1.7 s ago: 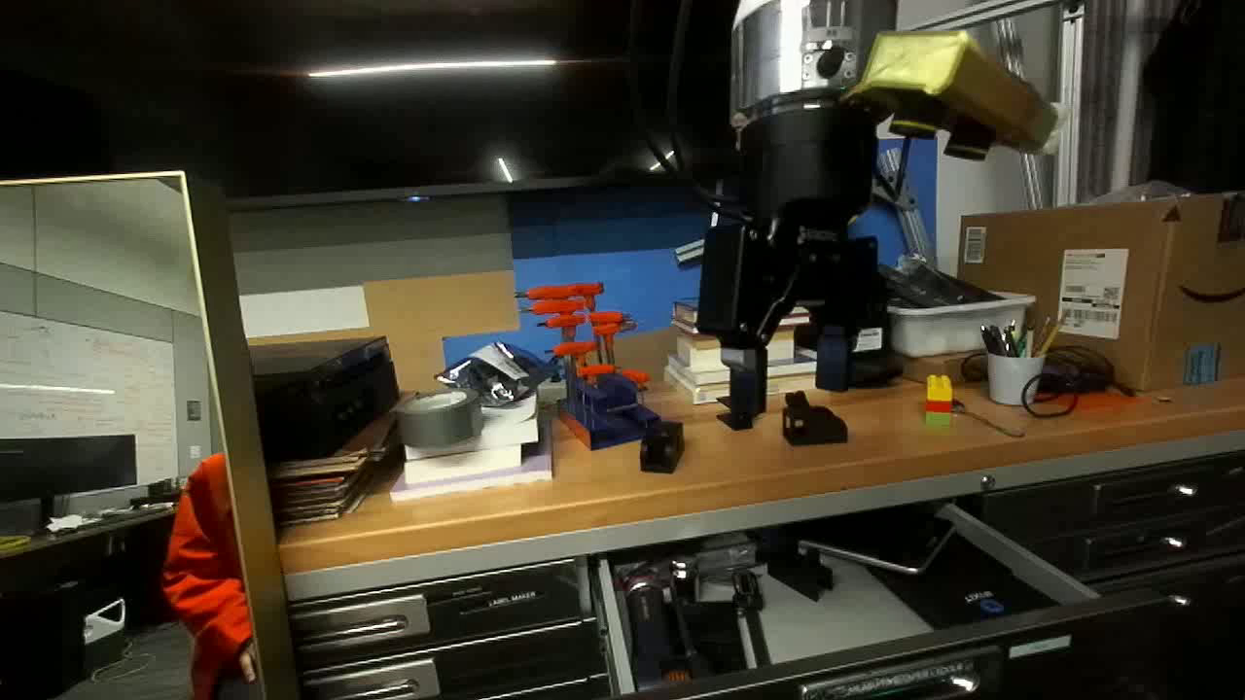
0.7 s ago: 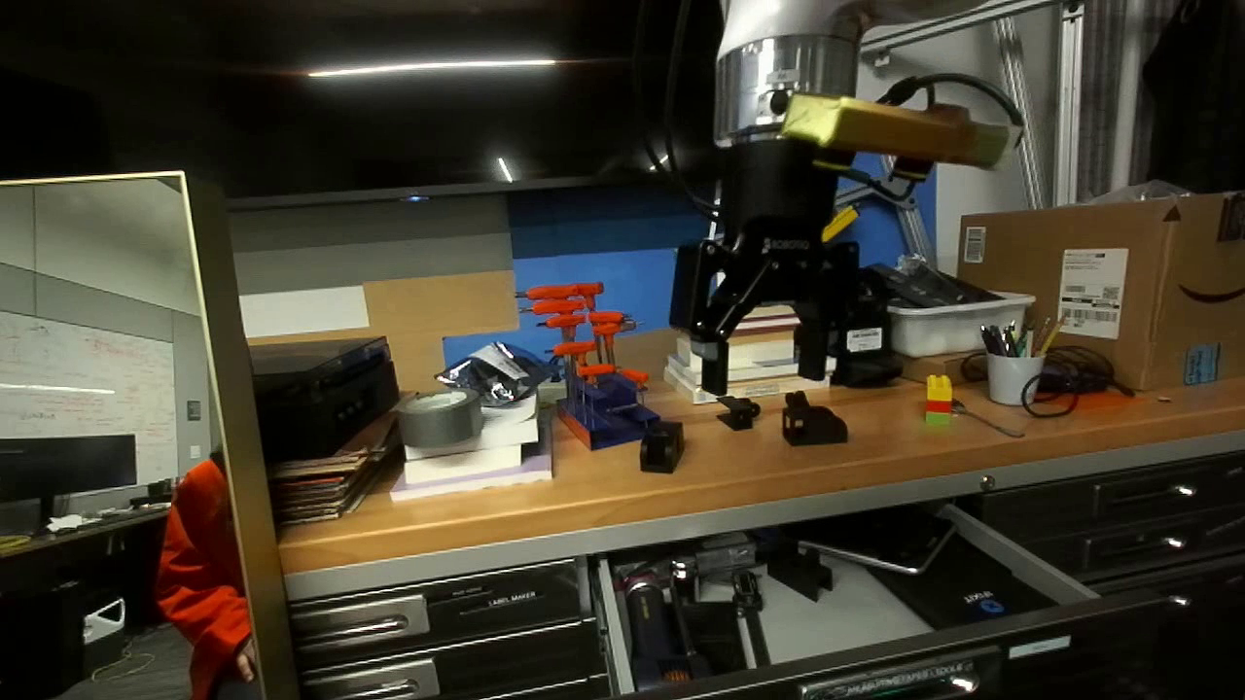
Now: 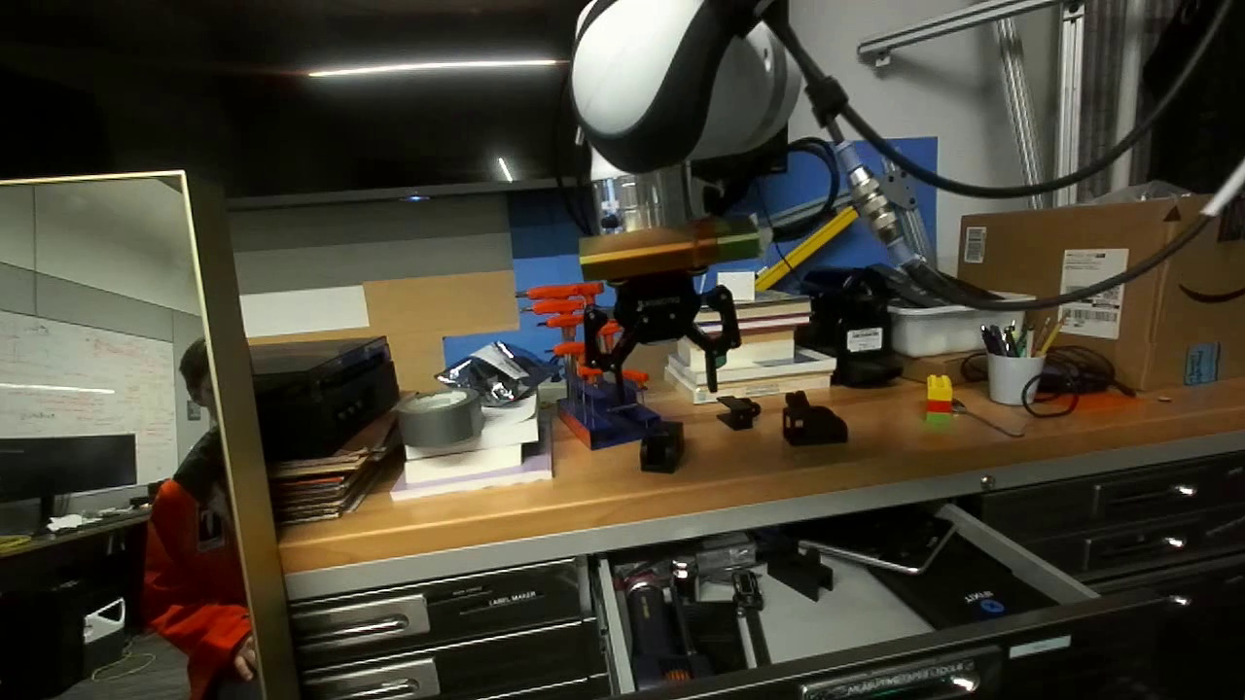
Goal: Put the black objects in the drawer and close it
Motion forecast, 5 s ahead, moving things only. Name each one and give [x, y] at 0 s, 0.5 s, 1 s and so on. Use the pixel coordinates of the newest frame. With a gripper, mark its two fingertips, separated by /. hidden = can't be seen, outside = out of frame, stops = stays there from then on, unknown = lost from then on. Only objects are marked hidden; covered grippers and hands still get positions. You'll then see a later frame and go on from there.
black angular block: [661, 445] [661, 445] [662, 446] [663, 447] [667, 449] [682, 454] [736, 474] [746, 533] [758, 588] [792, 613] [810, 631]
gripper: [710, 387]/[628, 400] [687, 413]/[618, 418] [684, 435]/[623, 435] [691, 443]/[634, 438] [686, 452]/[656, 449] [703, 455]/[671, 455] [758, 473]/[722, 473] [787, 548]/[750, 539] [771, 593]/[745, 572] [800, 627]/[780, 602] [824, 656]/[795, 620]

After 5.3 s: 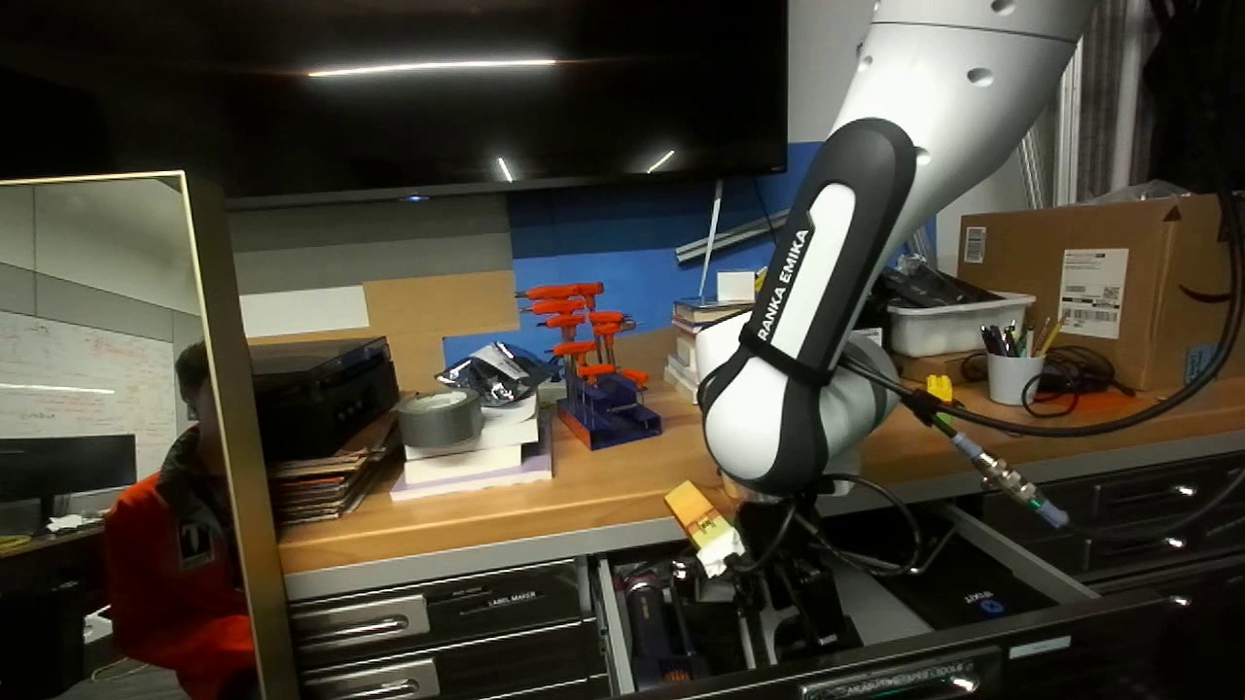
black angular block: hidden [815, 426] [815, 426] [815, 426] [815, 426] [815, 426] [815, 430] [811, 445] [799, 474] [789, 536] [789, 555]
gripper: [825, 654]/[783, 607] [805, 544]/[754, 511] [777, 427]/[732, 403] [791, 394]/[757, 372] [816, 421]/[788, 398] [830, 440]/[808, 419] [830, 441]/[816, 429] [830, 454]/[810, 442] [825, 489]/[797, 475] [815, 559]/[785, 540] [809, 572]/[784, 553]

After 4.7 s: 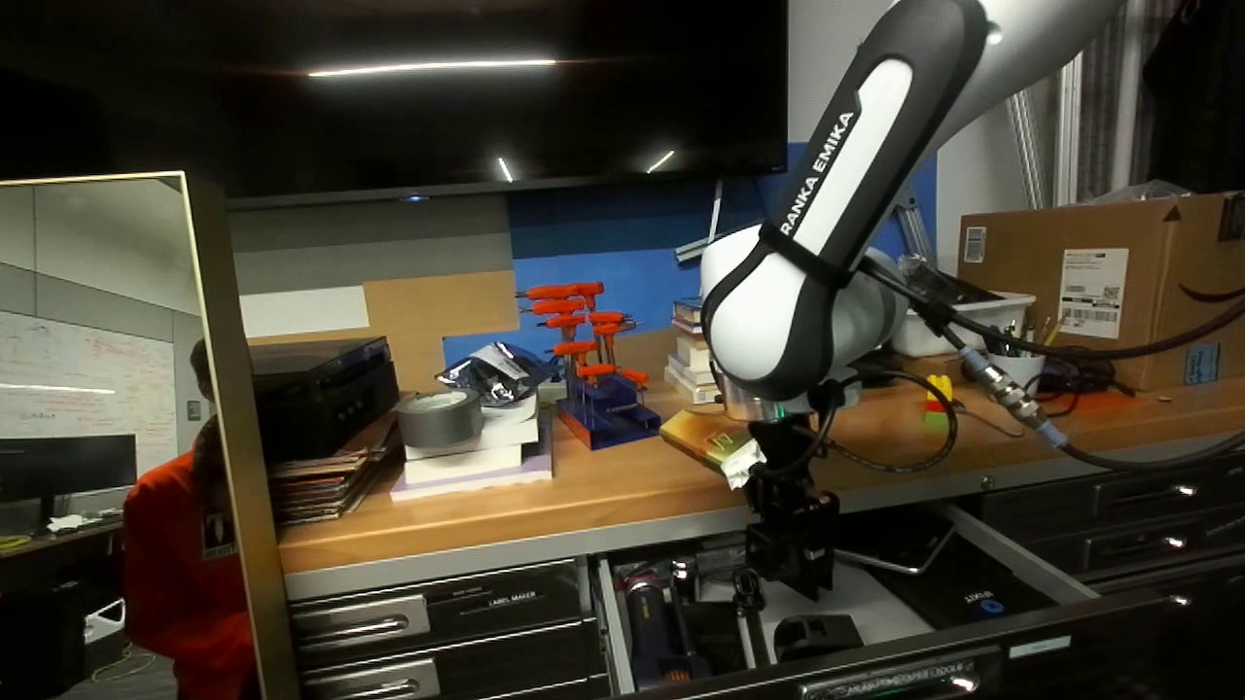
black angular block: [788, 550] [789, 558] [796, 582] [801, 596] stops
gripper: [811, 571]/[783, 552] [811, 575]/[788, 556] [819, 597]/[797, 577] [822, 611]/[793, 580] [819, 584]/[778, 549] [797, 484]/[744, 464] [777, 400]/[713, 397] [768, 368]/[707, 378] [748, 375]/[697, 390] [744, 396]/[704, 412] [744, 398]/[706, 415]

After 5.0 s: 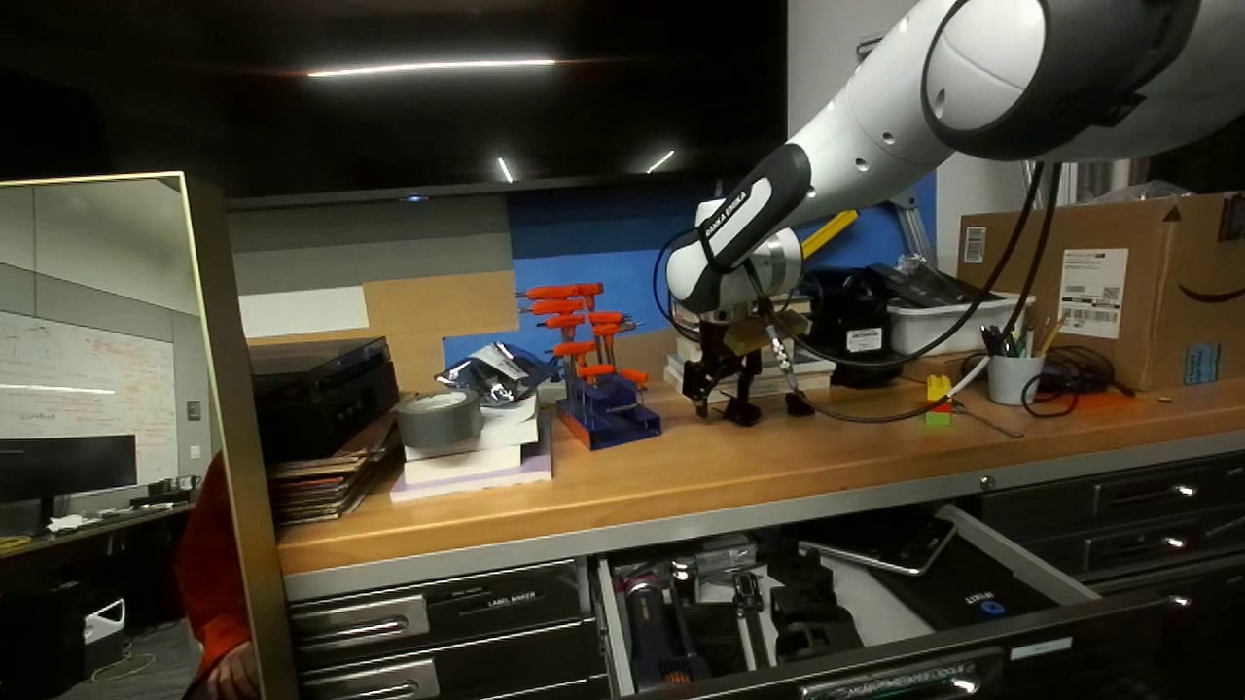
gripper: [744, 398]/[706, 415] [745, 396]/[706, 413] [750, 402]/[710, 419] [750, 408]/[710, 425] [745, 406]/[704, 424] [730, 397]/[689, 414] [737, 403]/[697, 423] [734, 416]/[706, 430] [733, 418]/[727, 421] [733, 416]/[725, 420] [753, 424]/[743, 428]

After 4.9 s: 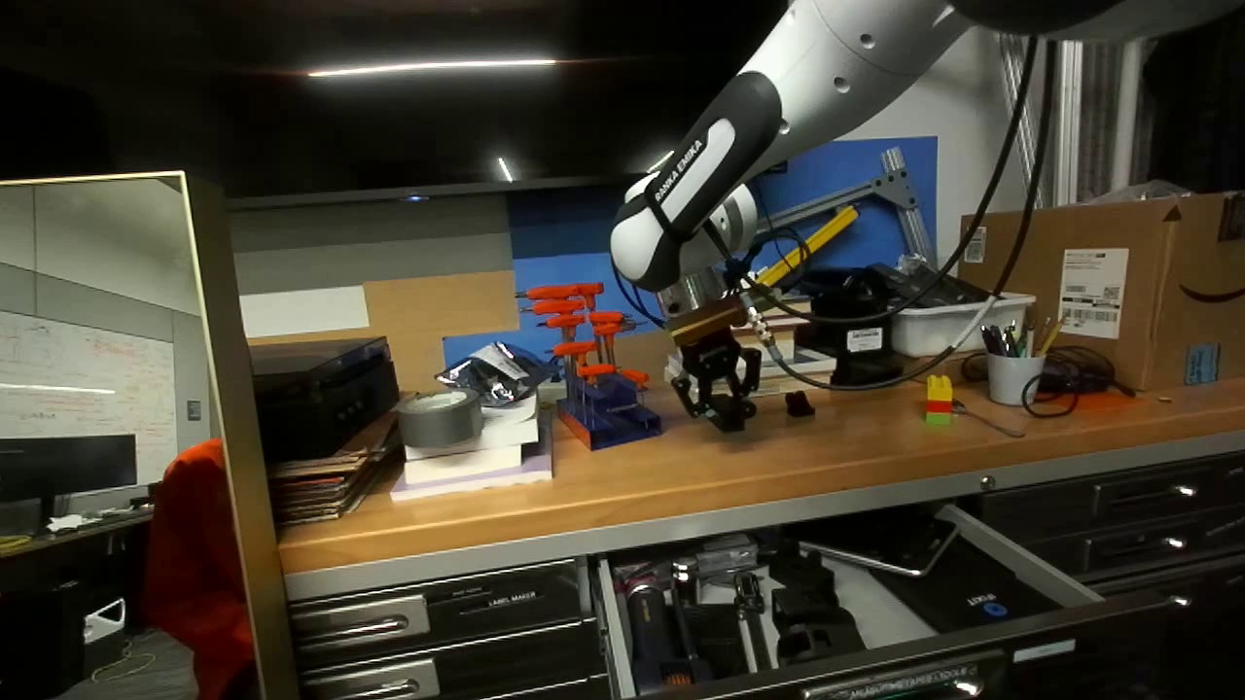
small black bracket: [728, 414] [798, 477] [868, 541] [925, 594] [929, 610] [925, 627] [916, 632] stops
gripper: [743, 420]/[734, 424] [796, 441]/[786, 445] [879, 514]/[866, 518] [936, 589]/[922, 592] [930, 599]/[916, 601] [941, 624]/[927, 626] [957, 622]/[908, 625] [958, 544]/[871, 552] [899, 401]/[821, 414] [840, 336]/[774, 349] [813, 357]/[758, 368]

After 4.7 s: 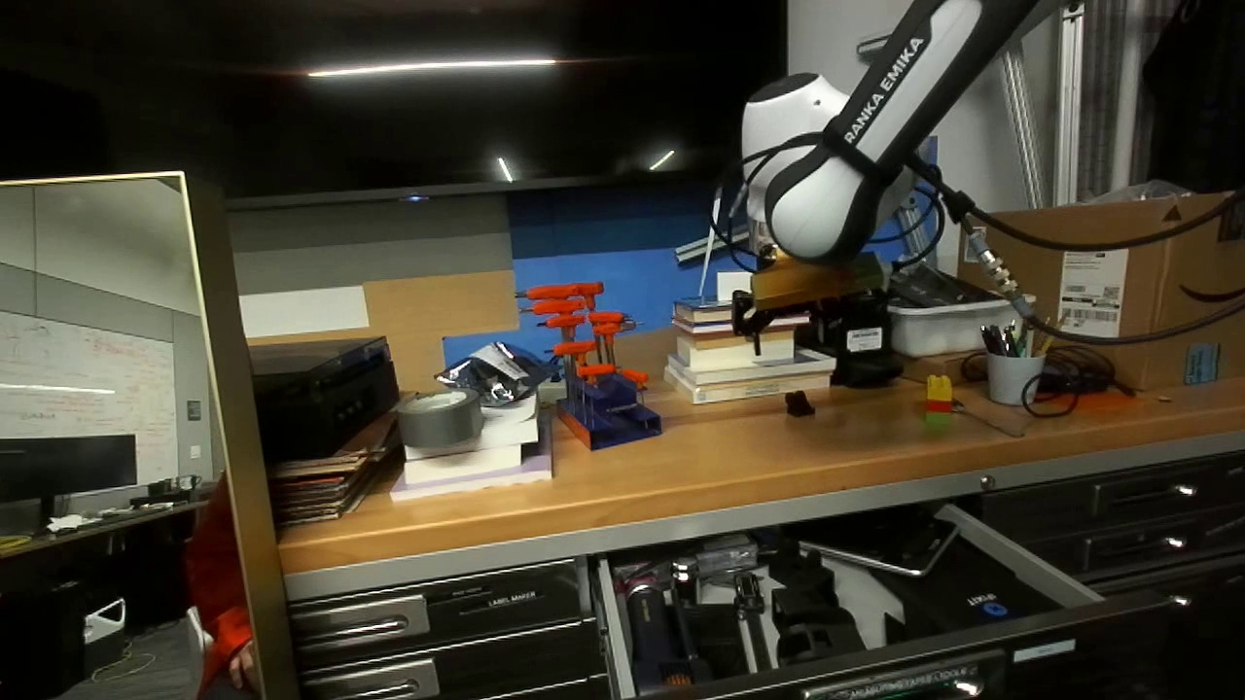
small black clip: [798, 402] [798, 402] [798, 402] [798, 402] [798, 402] [800, 402] [802, 402] [794, 415] [801, 446] [824, 483] [849, 528]
gripper: [820, 339]/[760, 351] [814, 372]/[763, 383] [814, 383]/[768, 394] [819, 383]/[774, 394] [824, 389]/[778, 400] [822, 400]/[788, 408] [813, 404]/[791, 409] [810, 418]/[785, 424] [801, 446]/[771, 454] [849, 493]/[813, 501] [872, 531]/[836, 536]

